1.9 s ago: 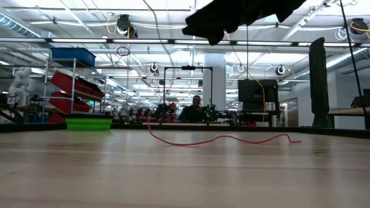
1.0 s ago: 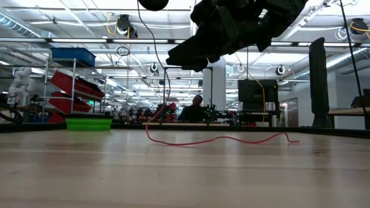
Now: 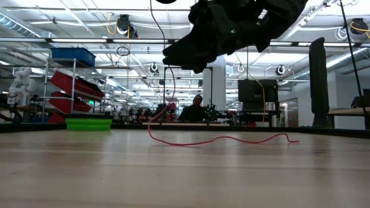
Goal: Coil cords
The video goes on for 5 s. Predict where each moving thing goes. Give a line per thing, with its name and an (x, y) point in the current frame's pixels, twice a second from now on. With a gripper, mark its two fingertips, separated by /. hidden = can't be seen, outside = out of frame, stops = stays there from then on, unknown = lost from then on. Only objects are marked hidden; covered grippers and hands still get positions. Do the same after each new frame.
red cord: (186, 104) (187, 105) (188, 104) (188, 104) (189, 104) (193, 106) (210, 103) (224, 96) (228, 93) (223, 99) (213, 101)
black spool: (165, 0) (165, 0) (164, 0) (164, 0) (163, 0) (162, 0) (160, 1) (159, 4) (164, 7) (179, 5) (188, 4)
left gripper: outside outside outside outside outside outside outside outside (162, 4)/(166, 1) (176, 3)/(181, 0) (185, 3)/(190, 0)
right gripper: (164, 53)/(164, 61) (168, 54)/(168, 61) (167, 55)/(168, 60) (167, 56)/(168, 60) (171, 63)/(171, 67) (177, 75)/(178, 77) (204, 53)/(205, 56) (216, 29)/(217, 32) (216, 19)/(217, 22) outside outside

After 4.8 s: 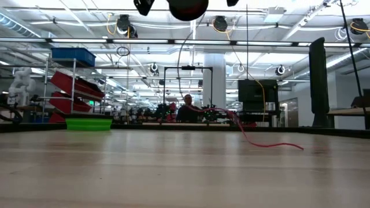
red cord: (220, 103) (202, 99) (189, 97) (184, 98) (184, 100) (185, 103) (182, 102) (174, 102) stops
right gripper: outside outside outside outside outside (188, 1)/(190, 4) (190, 8)/(190, 13) (182, 32)/(181, 39) (147, 54)/(150, 65) (137, 59)/(141, 70) (130, 62)/(136, 72)

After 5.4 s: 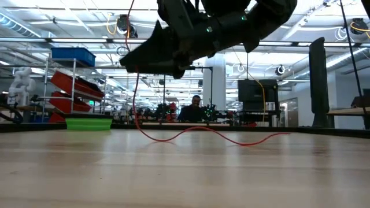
red cord: (173, 103) (175, 104) (176, 103) (174, 102) (171, 103) (169, 103) (166, 103) (165, 103) (166, 103) (161, 103) (160, 101)
right gripper: (121, 62)/(128, 69) (138, 87)/(142, 91) (145, 91)/(148, 94) (143, 83)/(146, 87) (144, 85)/(148, 89) (143, 81)/(148, 87) (123, 45)/(128, 55) (114, 49)/(122, 61) (124, 58)/(130, 68) (140, 55)/(147, 65) (133, 62)/(140, 72)

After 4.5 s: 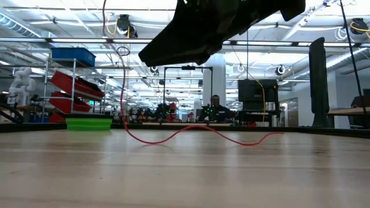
red cord: (161, 103) (160, 101) (159, 99) (163, 101) (163, 102) (161, 103) (169, 100) (193, 84) (197, 72) (201, 60) (184, 68)
right gripper: (140, 55)/(147, 65) (133, 62)/(140, 72) (126, 68)/(133, 78) (130, 68)/(137, 77) (126, 61)/(134, 72) (119, 57)/(127, 68) (138, 55)/(142, 61) (188, 14)/(193, 21) outside outside outside

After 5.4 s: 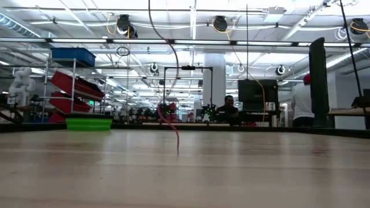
red cord: (166, 78) (149, 78) (173, 79) (197, 80) (210, 80) (182, 75) (177, 75) (187, 68) (203, 73) (188, 87) (148, 95)

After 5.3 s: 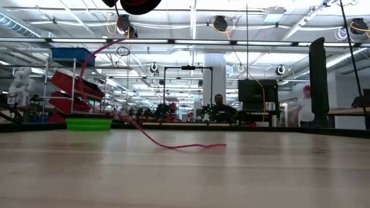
red cord: (124, 99) (128, 99) (131, 98) (133, 96) (145, 94) (158, 90) (162, 88) (162, 87) (163, 80) (160, 76) (158, 76)
black spool: (140, 1) (143, 2) (145, 1) (143, 0) (154, 0) (164, 0) (166, 0) hidden hidden hidden hidden

